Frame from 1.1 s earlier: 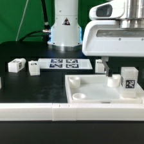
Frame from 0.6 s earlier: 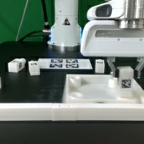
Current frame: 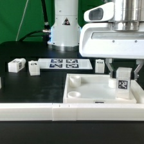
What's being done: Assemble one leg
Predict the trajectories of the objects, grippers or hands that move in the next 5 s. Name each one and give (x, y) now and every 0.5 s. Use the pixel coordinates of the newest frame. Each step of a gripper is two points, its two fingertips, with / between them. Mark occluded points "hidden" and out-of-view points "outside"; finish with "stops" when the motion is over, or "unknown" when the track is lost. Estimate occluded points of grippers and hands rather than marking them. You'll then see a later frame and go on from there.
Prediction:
white table leg with markers: (124, 83) (122, 84) (127, 85) (127, 85) (128, 85) (128, 85) (128, 85) (127, 85) (126, 85) (127, 85) (128, 86)
white square tabletop: (98, 90) (99, 90) (101, 91) stops
gripper: (117, 78)/(130, 79) (116, 77)/(125, 80) (124, 77)/(127, 79) (125, 77)/(126, 80) (124, 75)/(137, 80) (118, 76)/outside (114, 75)/outside (122, 76)/(136, 76) (121, 75)/(133, 77) (123, 75)/(131, 77) (127, 74)/(130, 77)

